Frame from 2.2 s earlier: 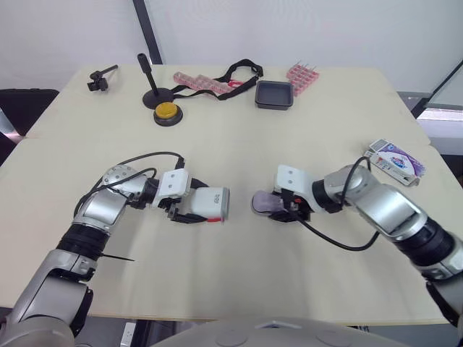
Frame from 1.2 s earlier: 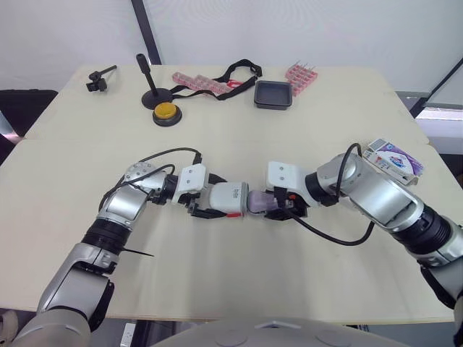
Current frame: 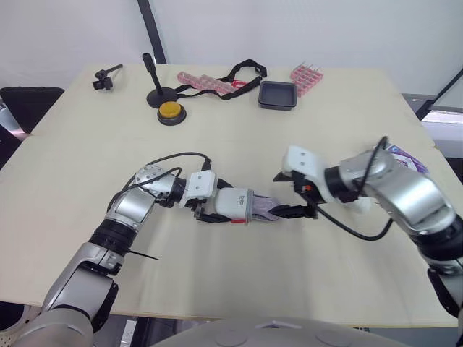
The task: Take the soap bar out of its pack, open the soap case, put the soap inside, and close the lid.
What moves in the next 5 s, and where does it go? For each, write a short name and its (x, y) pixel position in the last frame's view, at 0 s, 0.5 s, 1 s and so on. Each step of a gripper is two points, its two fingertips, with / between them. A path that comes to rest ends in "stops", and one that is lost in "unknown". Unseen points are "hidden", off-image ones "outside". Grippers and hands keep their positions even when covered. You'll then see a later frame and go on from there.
purple soap bar: (264, 208) (265, 208) (263, 207) (255, 207) (246, 204) (248, 200) (256, 199) (263, 198) (265, 196) stops
white soap case with red latch: (234, 204) (233, 203) (233, 203) (234, 203) (236, 203) (239, 201) (247, 200) (255, 199) (258, 196) stops
left gripper: (232, 220)/(235, 189) (231, 219)/(234, 189) (231, 218)/(234, 188) (232, 218)/(235, 188) (235, 218)/(237, 187) (239, 218)/(241, 185) (249, 218)/(249, 184) (257, 217)/(257, 182) (260, 213)/(259, 179) stops
right gripper: (268, 211)/(273, 180) (304, 217)/(305, 205) (287, 213)/(287, 210) (272, 207)/(272, 204) (269, 202)/(269, 200) (284, 196)/(284, 194) (278, 199)/(279, 200) (270, 201)/(272, 204) (255, 197)/(260, 203) (252, 195)/(258, 201) (255, 200)/(259, 204)

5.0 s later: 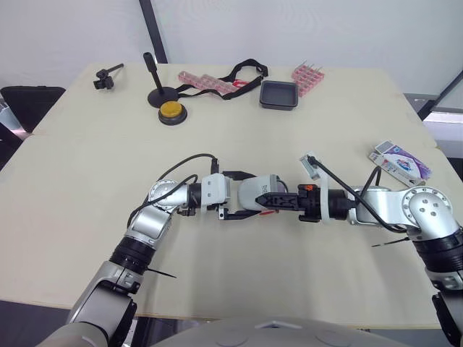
purple soap bar: (265, 194) (265, 193) (266, 195) (280, 191) (286, 193) (280, 193) stops
white soap case with red latch: (259, 194) (259, 193) (259, 197) (274, 194) (282, 196) (278, 195) stops
left gripper: (262, 211)/(260, 178) (262, 210)/(260, 177) (263, 215)/(262, 180) (253, 204)/(252, 169) (266, 206)/(264, 173) (280, 209)/(277, 176) (282, 208)/(278, 176) (283, 206)/(278, 177) (283, 204)/(278, 179) (283, 204)/(277, 182) (282, 204)/(275, 183)
right gripper: (255, 200)/(259, 204) (258, 199)/(261, 203) (258, 204)/(262, 207) (273, 205)/(276, 194) (288, 209)/(291, 187) (284, 207)/(286, 186) (284, 206)/(286, 185) (283, 206)/(285, 184) (283, 205)/(285, 184) (283, 205)/(285, 184) (281, 211)/(283, 181)

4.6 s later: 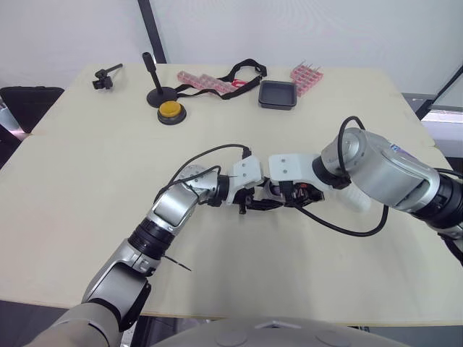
purple soap bar: (279, 192) (276, 191) (273, 198) (265, 200) (263, 202) (264, 201) (267, 202) (271, 204) stops
white soap case with red latch: (277, 194) (276, 193) (272, 200) (265, 202) (263, 205) (264, 203) (267, 204) (271, 206) stops
white soap case lid: (353, 197) (353, 197) (353, 197) hidden (353, 197) (353, 197) (353, 197) (353, 197) (353, 197) (353, 197) (346, 188)
left gripper: (283, 204)/(276, 182) (281, 204)/(275, 183) (273, 213)/(268, 189) (267, 214)/(260, 189) (265, 216)/(259, 192) (265, 215)/(259, 190) (269, 216)/(262, 192) (273, 218)/(266, 194) stops
right gripper: (283, 205)/(285, 184) (280, 212)/(282, 181) (271, 221)/(277, 184) (273, 224)/(277, 189) (362, 195)/(384, 174) (415, 229)/(442, 211) (394, 219)/(415, 199) (362, 202)/(374, 179) (352, 208)/(362, 185) (350, 206)/(358, 186) (343, 196)/(350, 177)

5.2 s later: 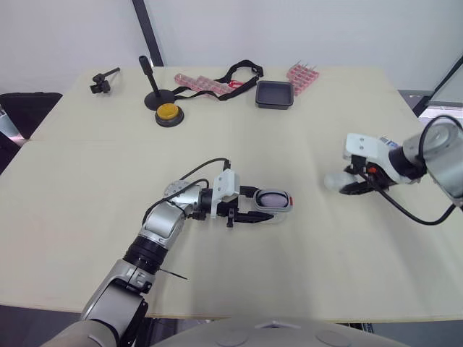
purple soap bar: (273, 202) (274, 195) (277, 193) hidden hidden hidden hidden hidden hidden hidden hidden
white soap case with red latch: (273, 205) (273, 197) (277, 195) stops
white soap case lid: (341, 182) (298, 170) (280, 181) (281, 185) (276, 186) (277, 185) (278, 184) stops
left gripper: (275, 216)/(268, 192) (276, 208)/(269, 185) (279, 204)/(271, 183) stops
right gripper: (339, 192)/(344, 171) (298, 182)/(294, 157) (281, 191)/(281, 168) (282, 195)/(281, 173) (276, 196)/(276, 173) (276, 195)/(277, 173) (278, 194)/(278, 172) stops

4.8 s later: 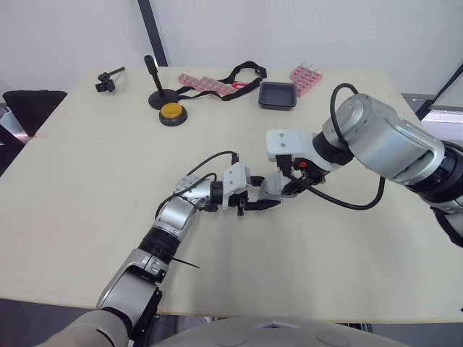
right gripper: (281, 193)/(281, 171) (280, 193)/(280, 171) (279, 196)/(279, 173) (278, 195)/(279, 173) (280, 201)/(279, 171) (282, 202)/(278, 168) (282, 197)/(277, 164) (284, 191)/(280, 158) (290, 181)/(289, 147) (297, 171)/(299, 137) (310, 198)/(311, 161)

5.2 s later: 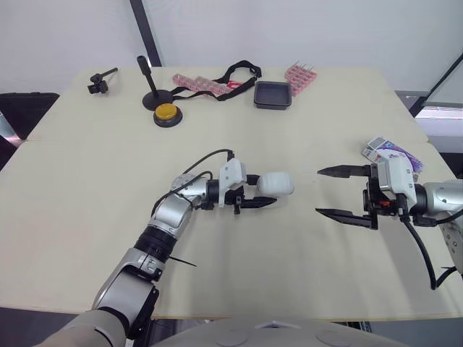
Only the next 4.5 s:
white soap case with red latch: (274, 192) (273, 192) (274, 192) (274, 192) (274, 192) (273, 192) (274, 192) (268, 199) (264, 208) (261, 217)
white soap case lid: (275, 184) (274, 183) (275, 184) (275, 182) (275, 182) (274, 182) (274, 182) (268, 181) (264, 187) (261, 194)
left gripper: (277, 200)/(269, 179) (276, 200)/(268, 179) (277, 200)/(269, 179) (277, 200)/(269, 179) (277, 200)/(269, 179) (276, 200)/(268, 179) (277, 200)/(269, 180) (271, 202)/(263, 186) (271, 211)/(263, 199) (270, 221)/(263, 212)
right gripper: (315, 209)/(317, 172) (297, 189)/(297, 187) (278, 183)/(278, 180) (274, 180)/(274, 178) (275, 176)/(275, 174) (274, 174)/(274, 172) (289, 169)/(289, 167) (307, 225)/(312, 186) (304, 226)/(308, 187) (301, 227)/(305, 189)

